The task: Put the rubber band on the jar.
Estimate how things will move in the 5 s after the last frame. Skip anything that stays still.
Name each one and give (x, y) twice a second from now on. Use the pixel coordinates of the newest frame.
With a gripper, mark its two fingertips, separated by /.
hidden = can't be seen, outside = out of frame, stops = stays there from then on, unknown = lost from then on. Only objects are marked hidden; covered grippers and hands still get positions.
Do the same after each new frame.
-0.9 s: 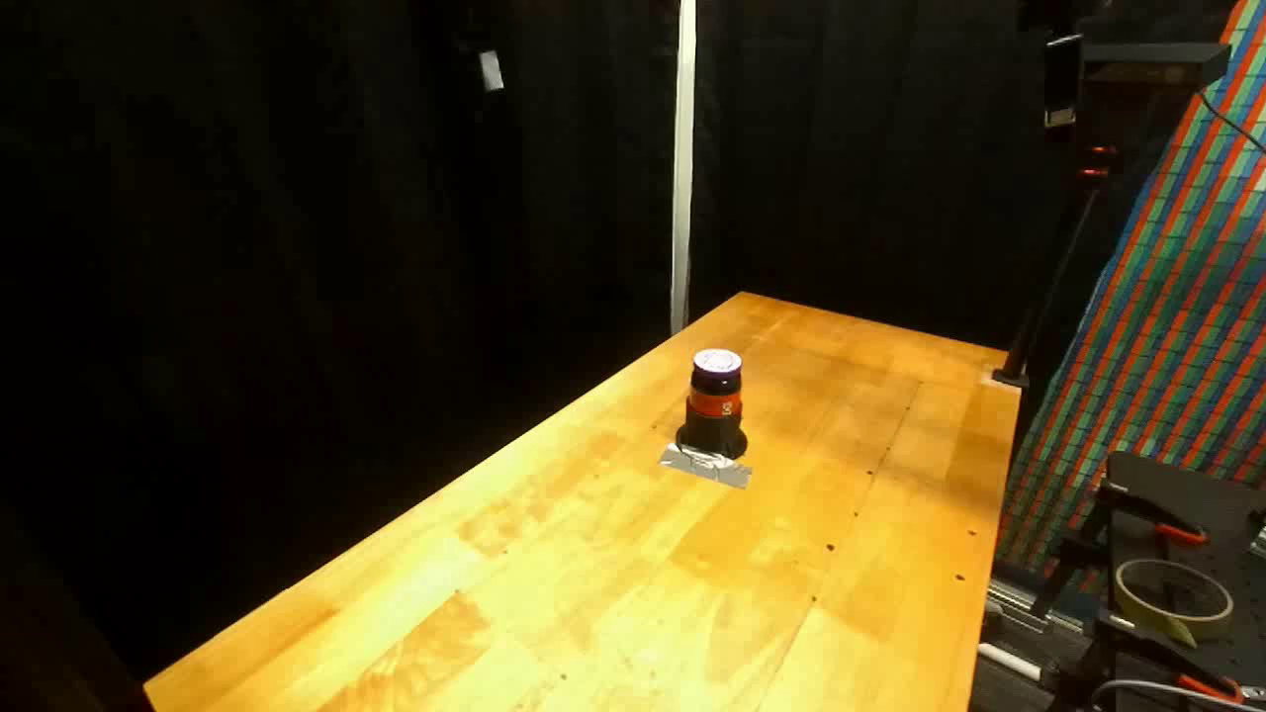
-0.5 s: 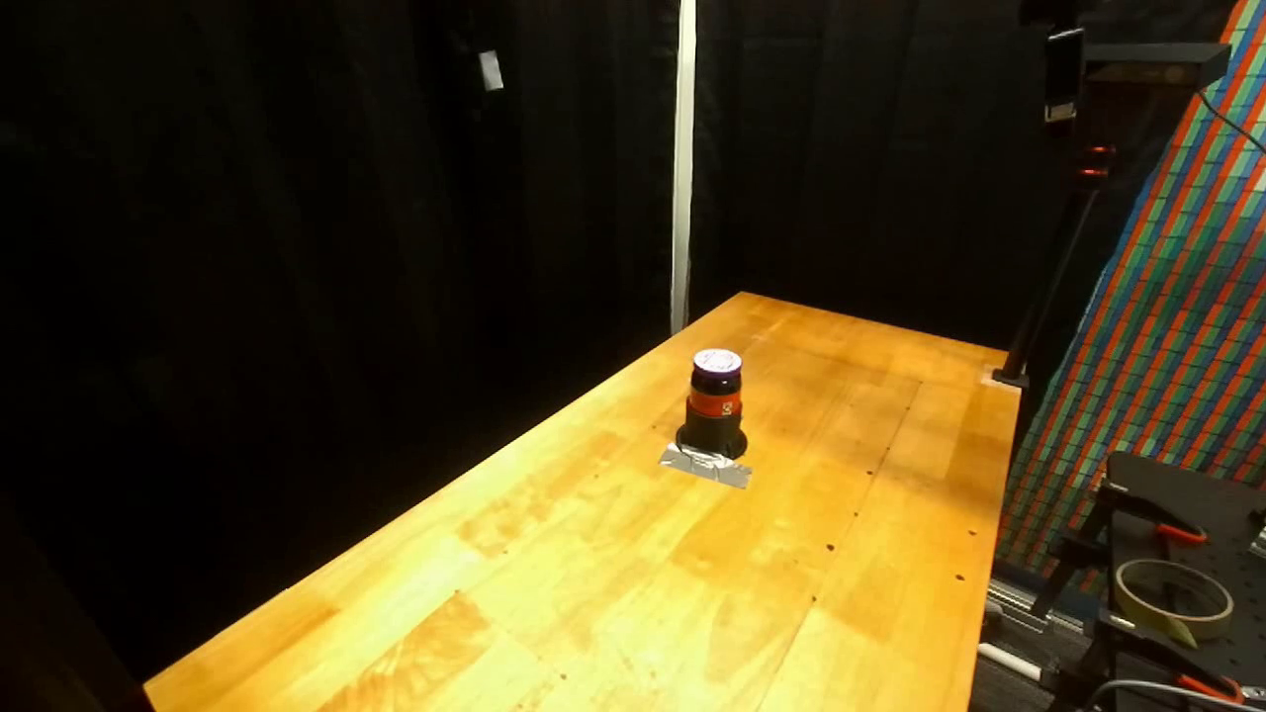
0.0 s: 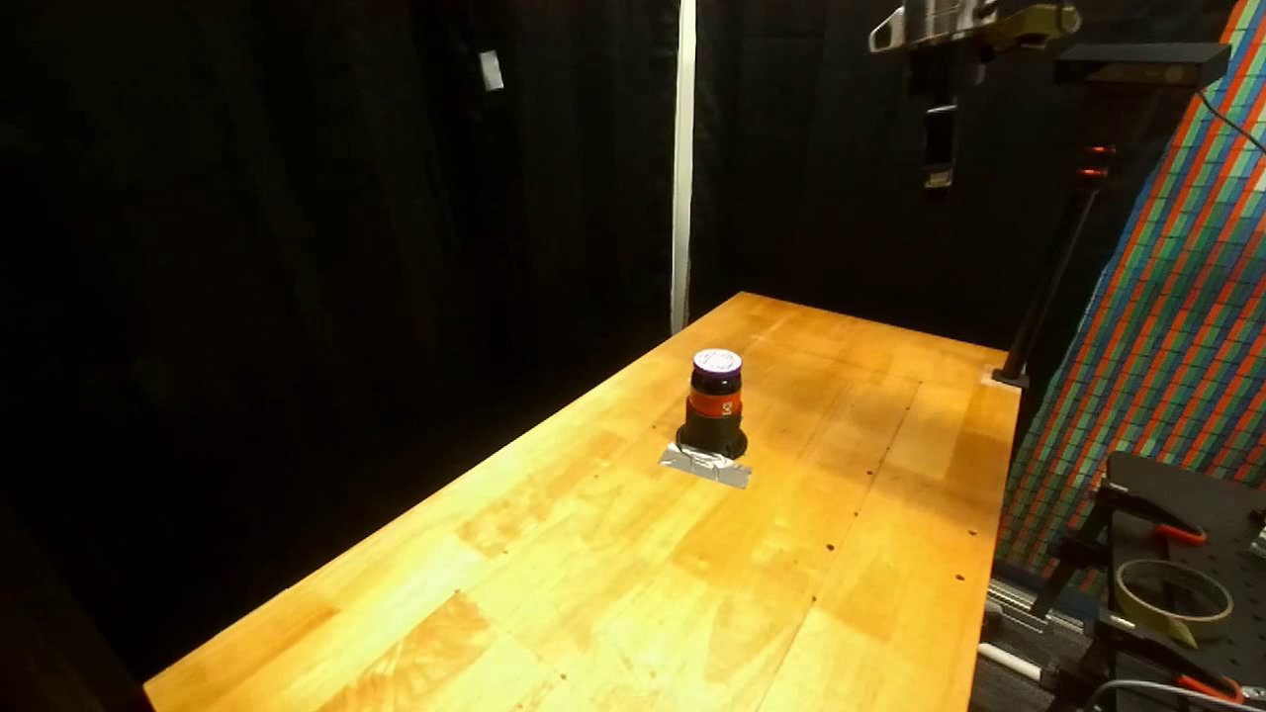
gripper: (945, 184)/(942, 200) (835, 259)/(826, 277) (767, 291)/(750, 312) (730, 314)/(707, 334) (713, 344)/(687, 365) (731, 365)/(707, 388) (743, 372)/(723, 397) (751, 381)/(735, 410) (745, 373)/(725, 406) (763, 372)/(740, 409) (777, 380)/(762, 407)

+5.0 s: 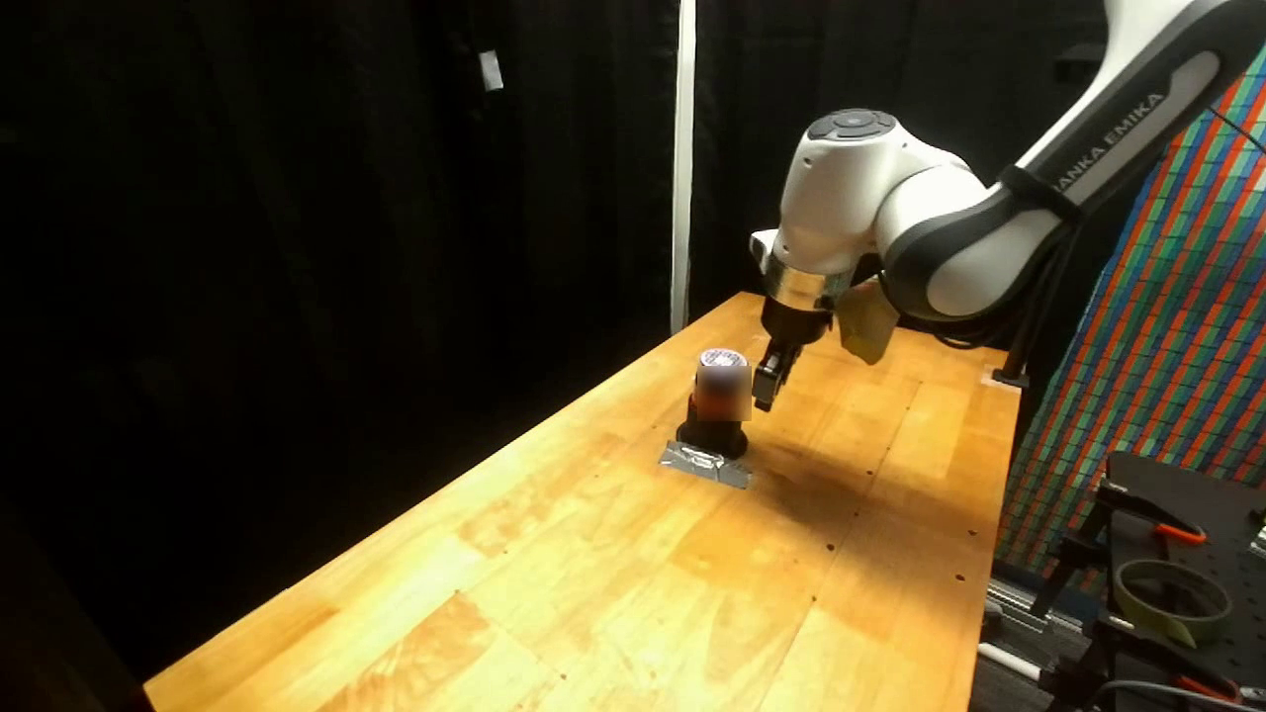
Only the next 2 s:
gripper: (777, 380)/(762, 407) (785, 376)/(783, 381) (761, 349)/(758, 355) (783, 396)/(781, 403) (845, 382)/(841, 392)

